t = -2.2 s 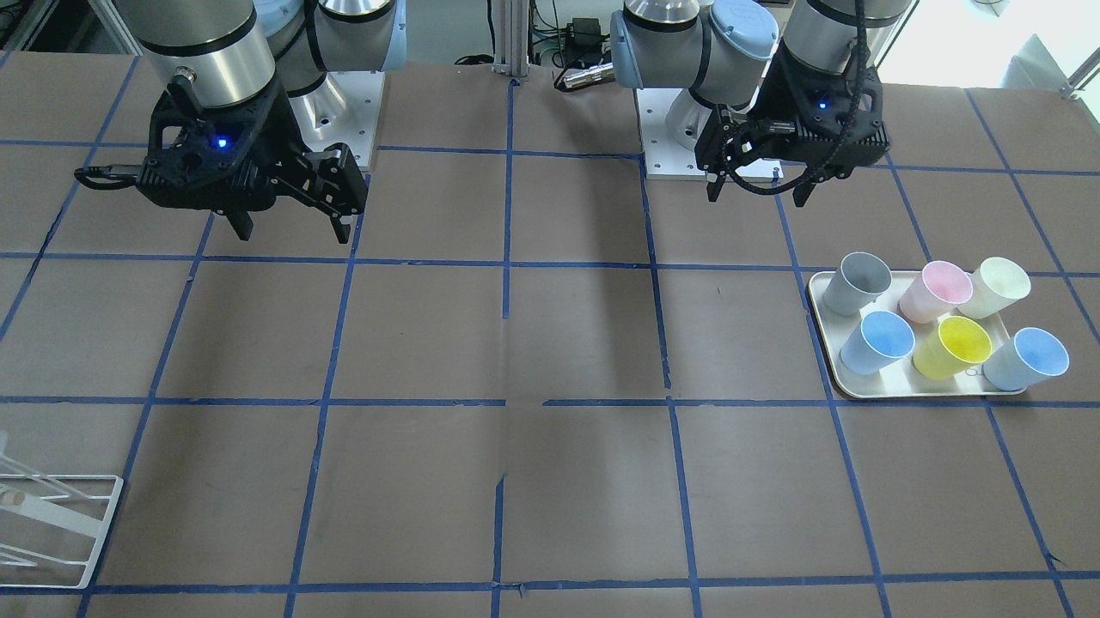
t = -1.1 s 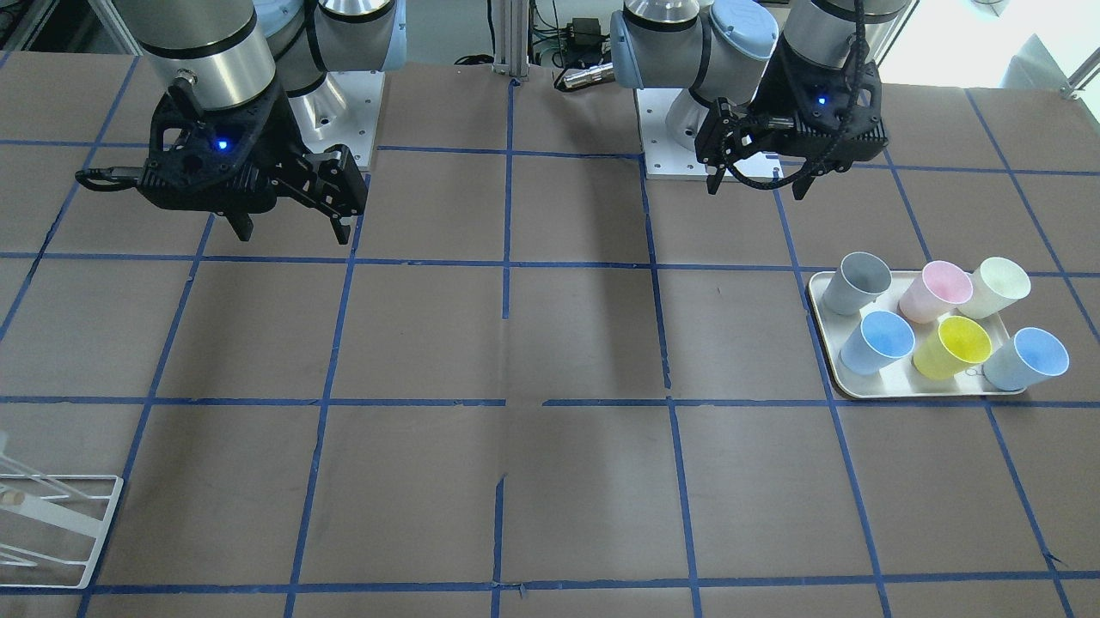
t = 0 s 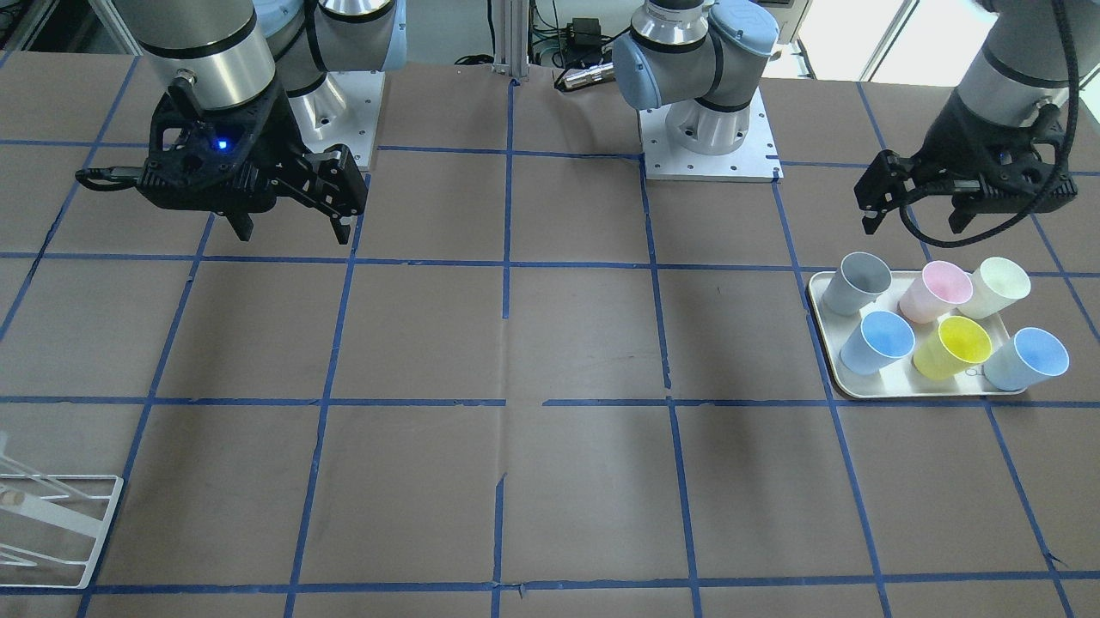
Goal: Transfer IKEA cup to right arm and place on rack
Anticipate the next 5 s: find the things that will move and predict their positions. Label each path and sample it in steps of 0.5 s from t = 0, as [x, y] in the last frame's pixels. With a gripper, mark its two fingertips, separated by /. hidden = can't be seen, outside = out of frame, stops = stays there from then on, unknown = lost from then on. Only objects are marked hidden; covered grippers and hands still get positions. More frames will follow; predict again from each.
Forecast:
robot's left gripper: [947, 230]/[868, 231] [978, 273]/[902, 266] [984, 315]/[912, 300] [986, 347]/[926, 329] [963, 361]/[916, 345] [948, 366]/[903, 349] [939, 369]/[896, 352] [934, 367]/[892, 350] [926, 364]/[891, 350] [919, 364]/[894, 353] [898, 353]/[897, 353]

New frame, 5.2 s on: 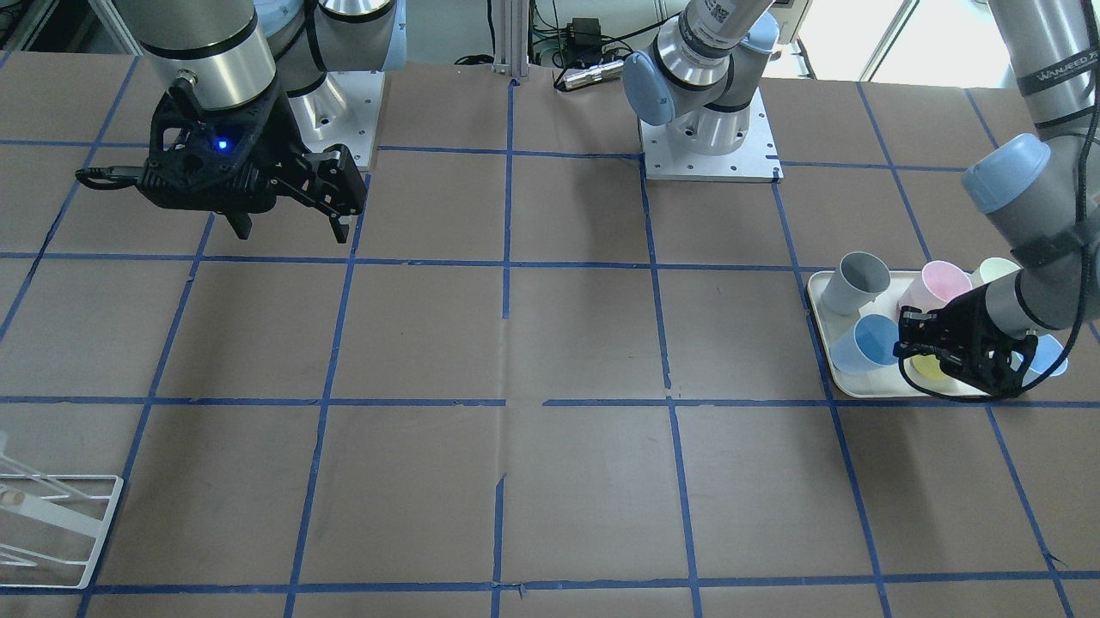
light blue plastic cup: [864, 345] [869, 342] [819, 352] [706, 335] [580, 308] [513, 273] [457, 244] [427, 227] [420, 225] stops
robot's left gripper: [896, 352]/[895, 351] [901, 348]/[900, 348] [865, 354]/[864, 354] [734, 350]/[733, 350] [618, 314]/[617, 313] [548, 285]/[548, 285] [490, 255]/[490, 254] [462, 239]/[462, 239] [460, 240]/[459, 240] [450, 238]/[449, 237] [444, 236]/[444, 235]
robot's right gripper: [340, 237]/[252, 233] [340, 237]/[251, 233] [335, 235]/[246, 231] [330, 241]/[238, 237] [270, 263]/[177, 262] [151, 259]/[72, 269] [155, 244]/[122, 261] [192, 209]/[200, 225] [233, 179]/[269, 177] [305, 194]/[328, 171] [334, 230]/[354, 201]

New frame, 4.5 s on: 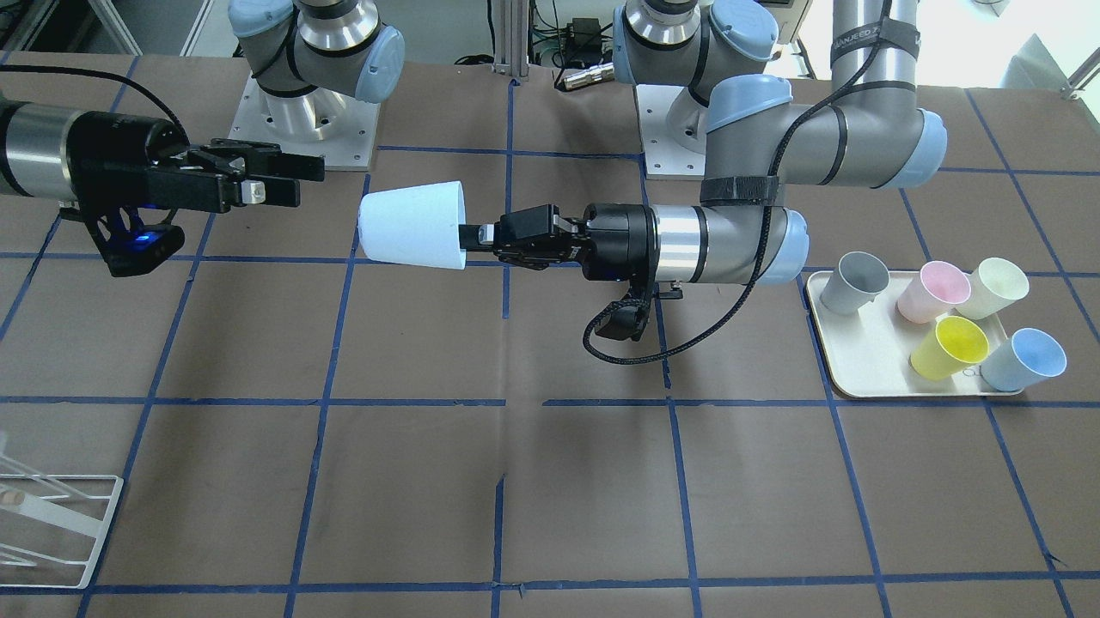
light blue plastic cup: [414, 225] [413, 224] [412, 224] [411, 223] [411, 223] [403, 228] [373, 247] [342, 266] [280, 322] [138, 379] [43, 415]
robot's left gripper: [450, 238]/[450, 237] [444, 236]/[444, 235] [444, 236]/[444, 235] [445, 236]/[445, 236] [446, 237]/[446, 236] [446, 236]/[446, 235] [451, 243]/[449, 229] [494, 264]/[490, 242] [625, 333]/[603, 322] [755, 372]/[703, 373] [833, 329]/[764, 337]
robot's right gripper: [302, 193]/[326, 170] [332, 229]/[352, 200] [364, 244]/[382, 213] [389, 241]/[402, 213] [398, 241]/[408, 219] [390, 246]/[400, 226] [361, 261]/[374, 243] [314, 282]/[320, 272] [270, 322]/[249, 324] [142, 373]/[95, 371] outside

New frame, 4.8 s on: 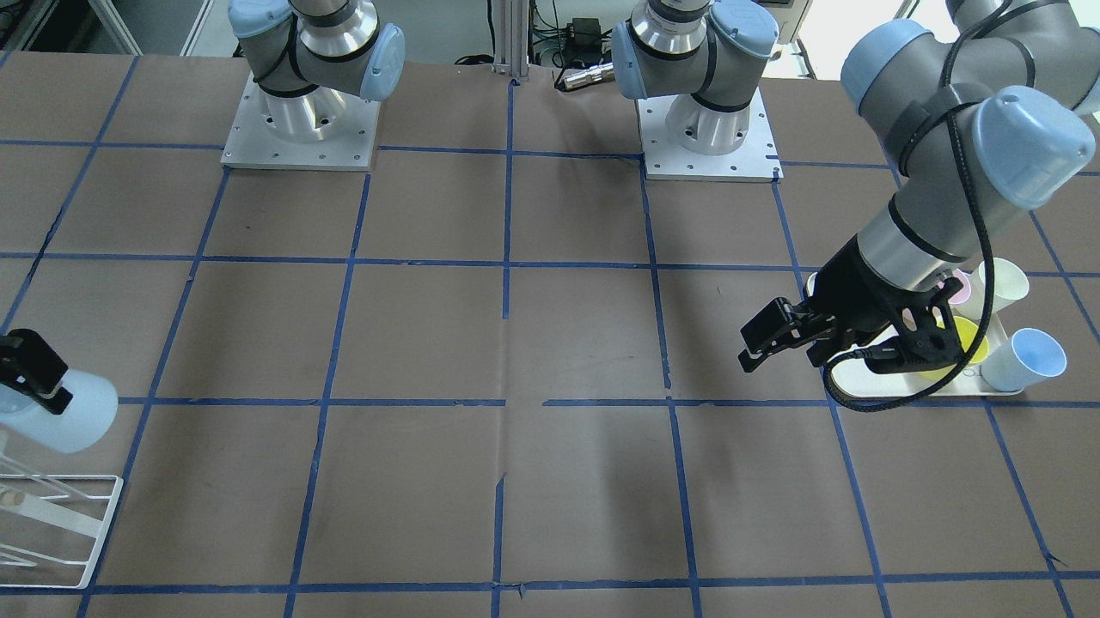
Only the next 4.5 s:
light blue plastic cup: [60, 409] [25, 421] [2, 433] [5, 443] [8, 453] [15, 457] [22, 460] stops
robot's left gripper: [807, 360]/[745, 365] [824, 296]/[751, 303] [779, 269]/[703, 268] [769, 254]/[695, 251] [774, 250]/[700, 248] [777, 251]/[702, 249] [784, 251]/[708, 249] [788, 242]/[711, 241] [785, 241]/[709, 239] [787, 233]/[710, 231]
robot's right gripper: [58, 406]/outside outside outside outside outside outside [14, 437]/outside [155, 340]/[58, 337] [297, 271]/[202, 269] [330, 258]/[238, 258]

